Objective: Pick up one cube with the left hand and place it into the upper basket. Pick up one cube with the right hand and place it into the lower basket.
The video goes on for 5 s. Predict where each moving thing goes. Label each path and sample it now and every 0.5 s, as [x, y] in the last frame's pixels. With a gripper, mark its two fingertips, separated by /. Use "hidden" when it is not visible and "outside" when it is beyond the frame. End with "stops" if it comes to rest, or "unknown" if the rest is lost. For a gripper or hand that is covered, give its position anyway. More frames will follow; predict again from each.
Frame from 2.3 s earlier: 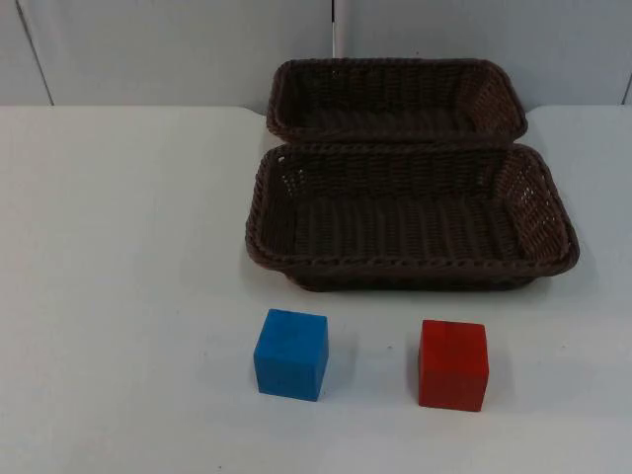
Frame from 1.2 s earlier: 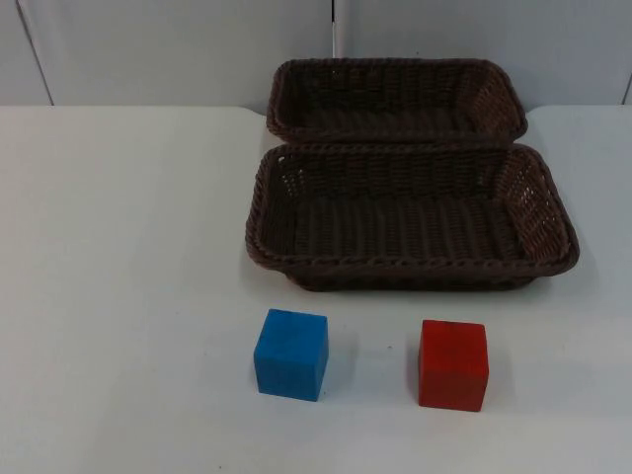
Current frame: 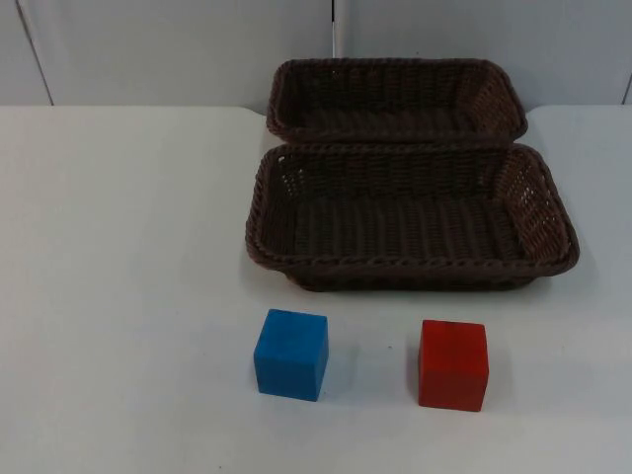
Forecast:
robot's left gripper: outside outside outside/[24, 65] outside/[49, 91] [10, 196]/[106, 180] [123, 229]/[220, 247] [216, 292]/[313, 317] [249, 334]/[343, 358] [259, 335]/[346, 363] [259, 355]/[343, 384] [273, 356]/[329, 376]

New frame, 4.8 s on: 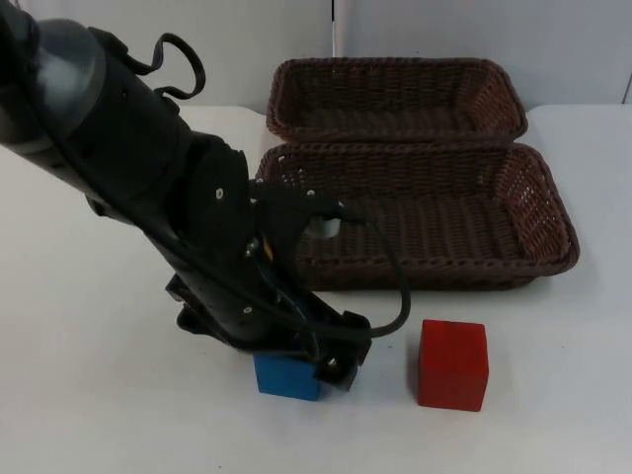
blue cube: [291, 355] [271, 375] [279, 249] [279, 204] [285, 189] [311, 150] [342, 106] [358, 84] [351, 93] [344, 103] [345, 107]
robot's left gripper: [261, 352]/[344, 381] [265, 374]/[311, 390] [272, 255]/[323, 269] [270, 197]/[322, 211] [276, 181]/[328, 195] [310, 153]/[359, 167] [325, 84]/[367, 92] [366, 66]/[402, 73] [331, 76]/[364, 81] [325, 104]/[356, 109] [322, 102]/[376, 104]

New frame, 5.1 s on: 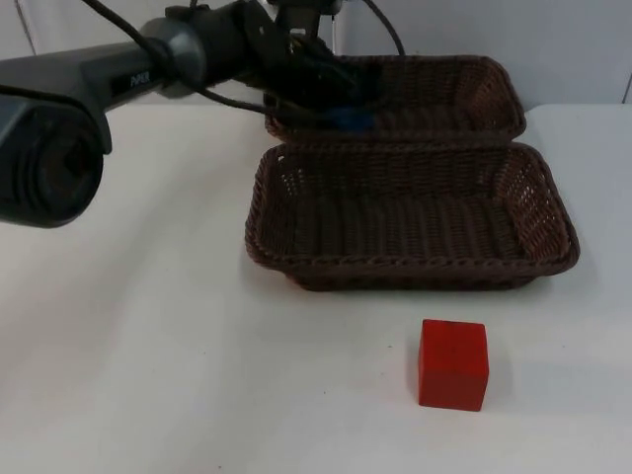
robot's left gripper: [322, 100]/[379, 102] outside outside outside outside outside outside [9, 56]/[129, 58] outside/[2, 20] outside outside

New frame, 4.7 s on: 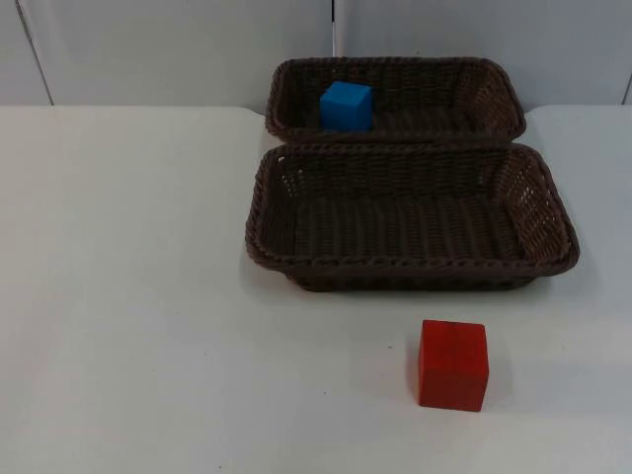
red cube: [453, 364] [453, 364] [453, 364] [453, 364] [453, 364] [453, 364] [453, 364] [453, 364] [453, 364] [458, 364] [477, 315]
robot's right gripper: outside outside outside outside outside [570, 321]/outside [465, 337]/[572, 334] [424, 346]/[524, 349] [414, 360]/[511, 363] [417, 373]/[499, 375] [428, 349]/[480, 351]

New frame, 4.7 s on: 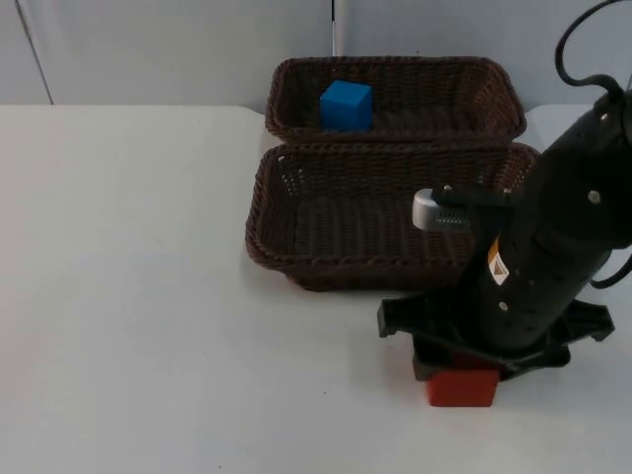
red cube: [461, 363] [488, 283] [529, 223] [567, 207] [561, 198] [545, 176] [487, 177] [442, 193] [432, 211] [424, 211] [424, 211]
robot's right gripper: [427, 373]/[489, 375] [434, 304]/[487, 307] [507, 218]/[566, 212] [531, 217]/[591, 208] [532, 218]/[592, 208] [517, 197]/[572, 188] [454, 188]/[498, 182] [413, 202]/[452, 197] [403, 211]/[454, 205] [407, 214]/[460, 206] [406, 141]/[462, 130]

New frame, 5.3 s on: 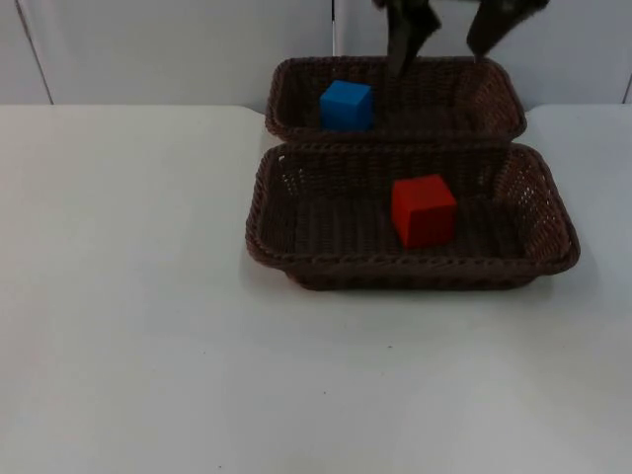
robot's right gripper: [404, 66]/[463, 56] outside outside outside outside outside outside outside outside outside outside

